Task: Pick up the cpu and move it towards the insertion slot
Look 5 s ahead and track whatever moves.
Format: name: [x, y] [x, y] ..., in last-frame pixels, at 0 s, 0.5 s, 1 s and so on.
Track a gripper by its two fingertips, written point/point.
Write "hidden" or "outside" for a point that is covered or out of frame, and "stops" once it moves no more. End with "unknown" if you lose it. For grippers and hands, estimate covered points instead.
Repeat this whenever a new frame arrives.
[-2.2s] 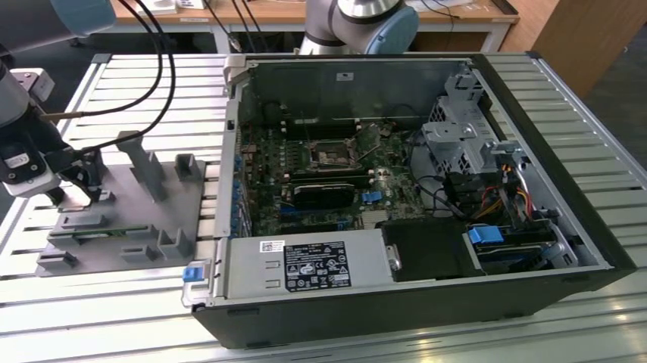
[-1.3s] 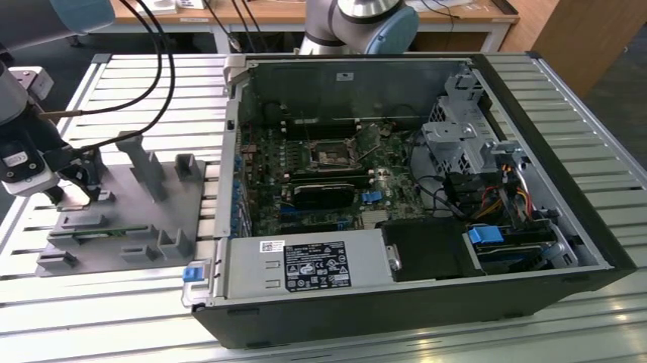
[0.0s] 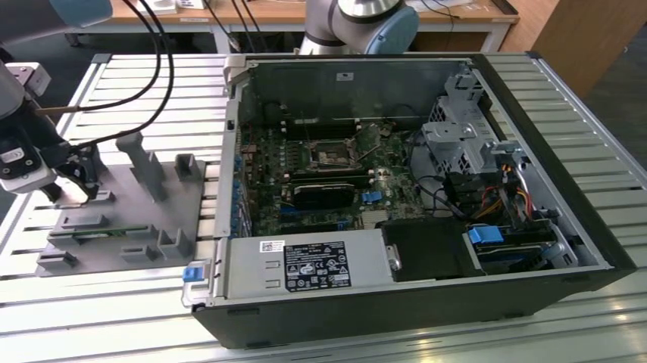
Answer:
square silver CPU: [72, 194] [71, 193] [71, 192] [71, 191] [69, 190] [68, 189] [66, 188] [65, 187] [63, 186] stops
gripper: [91, 194]/[59, 196] [90, 193]/[58, 195] [90, 193]/[58, 195] [89, 192]/[57, 194] [88, 191]/[56, 193] [87, 190]/[55, 192] [86, 189]/[54, 191] [85, 187]/[52, 189] [84, 186]/[51, 188] stops

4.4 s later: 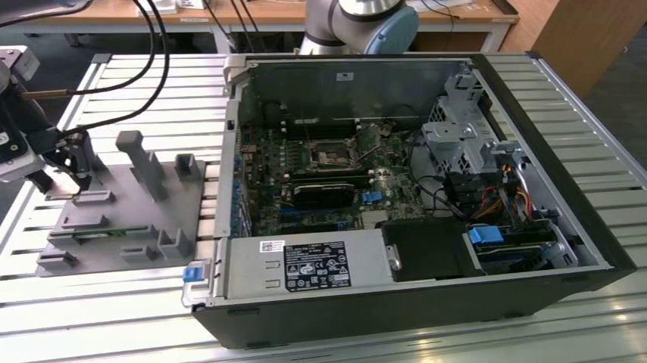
square silver CPU: [62, 185] [61, 183] [60, 182] [59, 180] [58, 178] [55, 176] [53, 174] [52, 172] [50, 170] stops
gripper: [83, 185]/[50, 187] [82, 183]/[49, 185] [81, 182]/[47, 184] [79, 180]/[46, 183] [78, 179]/[44, 181] [77, 177]/[43, 179] [75, 176]/[41, 178] [72, 173]/[38, 175] [71, 171]/[36, 173] stops

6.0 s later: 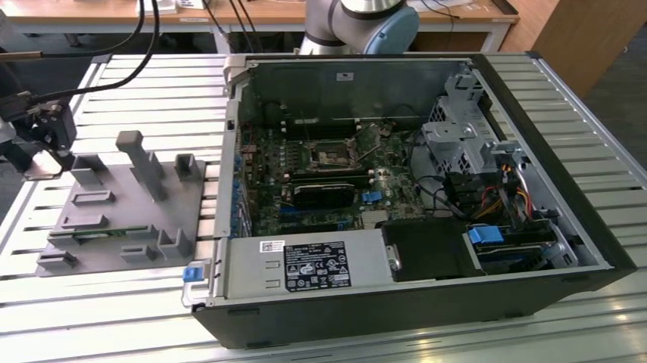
square silver CPU: [43, 164] [42, 162] [41, 161] [40, 160] [38, 158] [36, 156] [34, 154] [33, 153] [31, 151] stops
gripper: [65, 165]/[29, 167] [64, 163]/[28, 165] [63, 161]/[26, 163] [61, 160]/[25, 162] [60, 158]/[23, 160] [58, 156]/[21, 158] [57, 155]/[19, 156] [55, 152]/[17, 154] [53, 150]/[15, 151] stops

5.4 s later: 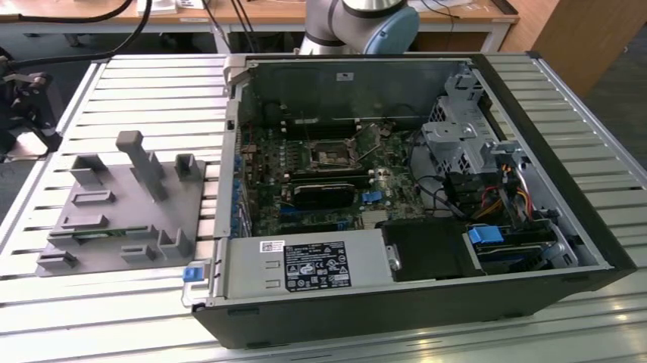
square silver CPU: [27, 145] [24, 141] [21, 136] [17, 131] [17, 130] [16, 128] [13, 124] [11, 120] [9, 117] [9, 113] [8, 110]
gripper: [51, 145]/[13, 147] [47, 140]/[8, 142] [43, 135]/[3, 137] [41, 132]/[0, 133] [41, 131]/[1, 132] [42, 130]/[1, 131] [39, 126]/outside [35, 120]/outside [30, 114]/outside stops

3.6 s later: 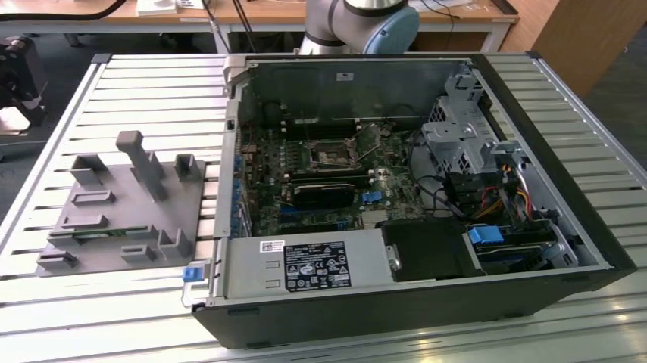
square silver CPU: [10, 119] [9, 116] [8, 113] [8, 110] [6, 106] [4, 100] [3, 95] [1, 90] [0, 86] [0, 83] [0, 81]
gripper: [34, 119]/outside [30, 114]/outside [30, 111]/outside [32, 110]/outside [32, 107]/outside [28, 101]/outside [23, 95]/outside [19, 89]/outside [16, 85]/outside [13, 80]/outside [16, 79]/outside

